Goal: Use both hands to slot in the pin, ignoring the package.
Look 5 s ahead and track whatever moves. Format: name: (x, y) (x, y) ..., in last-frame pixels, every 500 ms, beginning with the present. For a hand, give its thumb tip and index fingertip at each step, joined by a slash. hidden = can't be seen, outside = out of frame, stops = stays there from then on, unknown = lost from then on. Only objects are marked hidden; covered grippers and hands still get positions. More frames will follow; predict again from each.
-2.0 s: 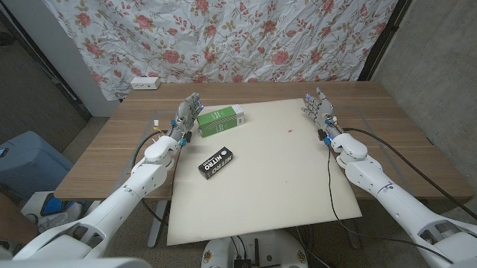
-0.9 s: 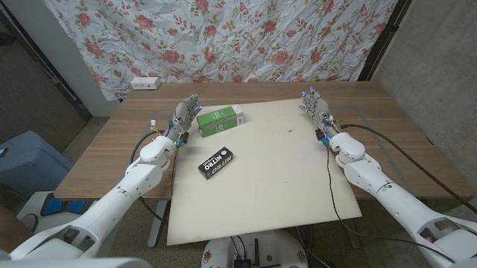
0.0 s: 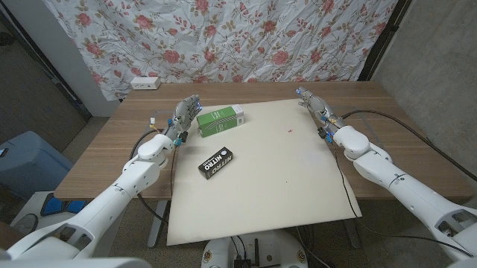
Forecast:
right robot hand: (299, 103)/(297, 91) (300, 100)/(294, 92) (295, 99)/(293, 94) (291, 103)/(292, 93) (291, 110)/(292, 98) (292, 116)/(290, 101) (294, 122)/(290, 107) (296, 127)/(290, 111) (296, 130)/(289, 115) (296, 132)/(289, 119) (295, 134)/(288, 121)

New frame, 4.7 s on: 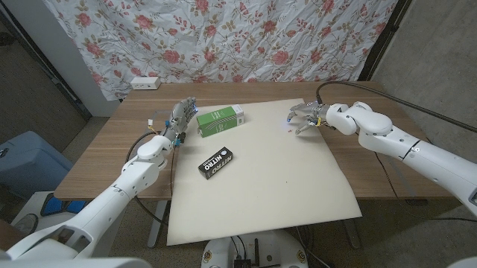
left robot hand: (197, 110)/(194, 98) (197, 111)/(195, 100) (197, 113)/(195, 101) (198, 114)/(196, 103) (198, 114)/(196, 104) (198, 115)/(197, 104) (198, 115)/(197, 105) stops
right robot hand: (296, 133)/(288, 120) (295, 134)/(288, 122) (294, 134)/(287, 124) (293, 135)/(287, 127) (292, 135)/(287, 128) (292, 135)/(288, 129) (292, 135)/(289, 130) (292, 134)/(290, 131) stops

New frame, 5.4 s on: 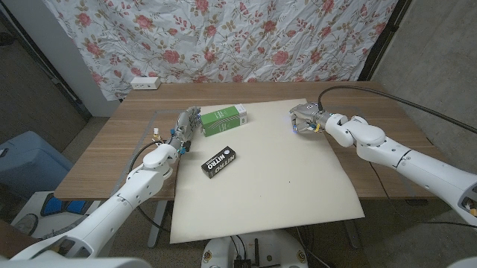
small red pin: (296, 130) (294, 127) (292, 124) (291, 121) (289, 120) (288, 120) (287, 121) (287, 122) stops
right robot hand: (297, 131)/(294, 129) (294, 128)/(293, 125) (292, 125)/(292, 122) (290, 121)/(291, 118) (289, 120)/(291, 118) (288, 120)/(290, 118) (287, 121)/(289, 119) (287, 122)/(288, 120) stops

